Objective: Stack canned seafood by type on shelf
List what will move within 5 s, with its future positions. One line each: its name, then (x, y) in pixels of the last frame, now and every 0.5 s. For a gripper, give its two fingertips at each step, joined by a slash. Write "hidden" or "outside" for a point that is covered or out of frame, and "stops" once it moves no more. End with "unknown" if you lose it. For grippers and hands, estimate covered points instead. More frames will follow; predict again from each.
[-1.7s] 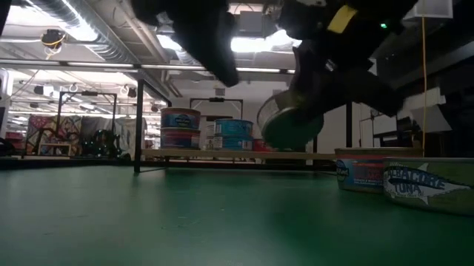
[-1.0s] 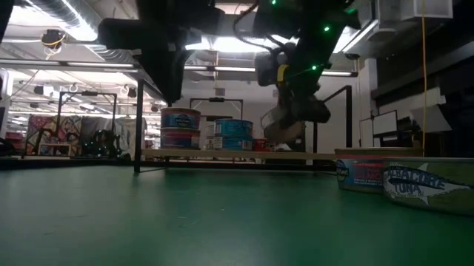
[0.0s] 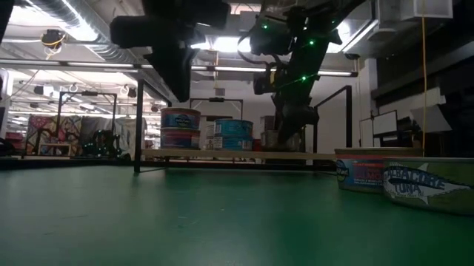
blue and pink salmon can: (378, 171) (378, 171) (378, 171) (378, 171) (376, 170) (374, 170) (367, 169) (344, 166) (338, 125) (340, 128) (341, 129)
robot's left gripper: (184, 100)/(182, 101) (204, 97)/(202, 98) (287, 44)/(287, 42) (342, 31)/(342, 24) (373, 114)/(367, 124) (361, 150)/(356, 162) (350, 158)/(348, 162) (346, 144)/(346, 144) (345, 94)/(345, 94) stops
robot's right gripper: (279, 143)/(276, 132) (287, 121)/(281, 111) (368, 63)/(350, 69) (429, 17)/(396, 32) (472, 34)/(415, 50) outside/(413, 83) (442, 94)/(395, 85) (420, 92)/(381, 77) (396, 111)/(367, 86) (387, 118)/(361, 92) (383, 124)/(358, 100)

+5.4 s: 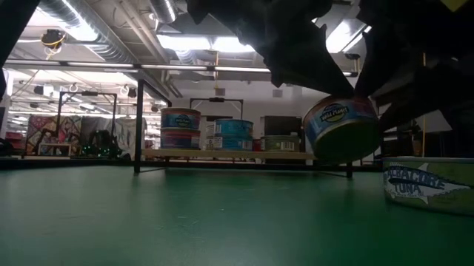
blue and pink salmon can: (342, 129) (347, 127) (352, 124) (312, 106) (225, 72) (186, 68) (181, 87) (180, 92) stops
robot's left gripper: (349, 89)/(349, 89) (361, 75)/(361, 75) (361, 75)/(362, 74) (288, 29)/(286, 18) outside outside outside outside (192, 43)/(191, 43) (187, 71)/(187, 72) (182, 72)/(183, 74)
robot's right gripper: (380, 129)/(356, 104) (379, 137)/(356, 112) (380, 138)/(363, 121) (345, 129)/(330, 111) (218, 80)/(217, 65) (195, 78)/(196, 67) (187, 101)/(187, 88) (187, 106)/(187, 92) stops

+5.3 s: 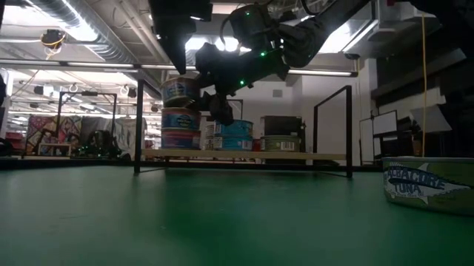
blue and pink salmon can: (181, 93) (181, 94) (181, 94) (183, 95) (185, 97) (185, 96) (184, 97) (186, 99) stops
robot's left gripper: (182, 72)/(183, 74) (182, 71)/(184, 72) (173, 58)/(173, 58) (191, 76)/(191, 77) (187, 87)/(187, 87) (186, 88)/(186, 88) (178, 90)/(178, 90) (179, 90)/(179, 90) (183, 88)/(183, 88) (188, 89)/(188, 89) (180, 92)/(181, 92)

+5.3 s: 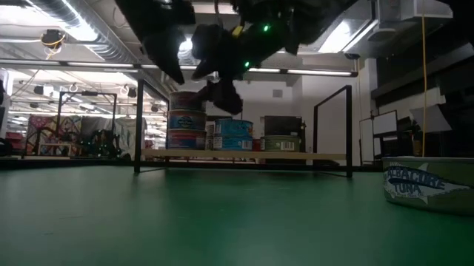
green tuna can: (436, 185) (436, 185) (436, 185) (436, 185) (435, 186) (412, 183) (344, 175) (308, 171) (289, 152) (279, 135) (281, 129)
robot's left gripper: (183, 84)/(183, 84) (199, 41)/(199, 41) outside (215, 25)/(215, 25) (217, 25)/(217, 25) (217, 25)/(217, 25) (217, 26)/(217, 25) (217, 26)/(217, 25) (208, 10)/(208, 10) (198, 10)/(198, 9) (195, 14)/(195, 13)
robot's right gripper: (194, 98)/(194, 78) (235, 66)/(228, 46) (398, 48)/(344, 46) outside outside outside/(459, 170) (363, 169)/(363, 168) (321, 163)/(321, 163) (311, 156)/(311, 156) (284, 108)/(284, 108) (291, 101)/(291, 101)

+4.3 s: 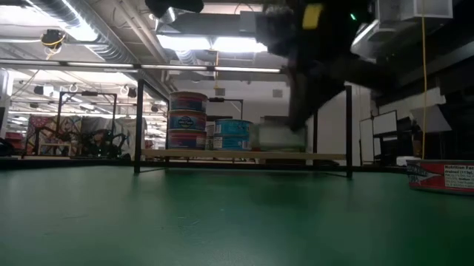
green tuna can: (278, 137) (280, 131) (282, 125) stops
robot's left gripper: (202, 7)/(202, 7) (195, 13)/(195, 13) (195, 14)/(195, 13) (195, 14)/(195, 13) (195, 13)/(195, 13) (195, 13)/(195, 13) (195, 13)/(195, 13) (214, 2)/(214, 2) (218, 15)/(218, 15) (221, 4)/(221, 4) (221, 4)/(221, 4)
robot's right gripper: (293, 128)/(293, 128) (287, 96)/(287, 96) (288, 108)/(288, 108) (282, 116)/(282, 116) (283, 117)/(283, 117) (284, 117)/(283, 117) (295, 114)/(292, 111) (347, 55)/(342, 57) outside outside outside/(461, 167)

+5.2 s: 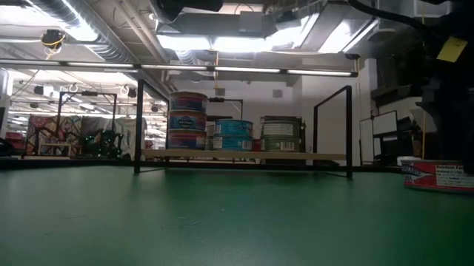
red tuna can: (443, 177) (440, 177) (416, 176) (384, 174) (353, 171) (327, 168) (298, 161) (292, 159) (294, 158) (287, 154) (280, 151)
robot's left gripper: (221, 4)/(221, 4) (221, 4)/(221, 4) (221, 4)/(221, 4) (221, 4)/(221, 4) (221, 2)/(221, 2) (245, 68)/(241, 67) (278, 112)/(261, 135) (279, 121)/(265, 146) (281, 131)/(266, 157) (282, 136)/(267, 162) (282, 138)/(267, 162)
robot's right gripper: outside/(464, 169) (471, 172)/(471, 172) (446, 169)/(446, 169) (404, 164)/(404, 164) (354, 160)/(354, 160) (332, 158)/(332, 158) (301, 141)/(301, 141) (290, 135)/(290, 135) (291, 135)/(291, 135) (289, 132)/(289, 132) (279, 119)/(279, 119)

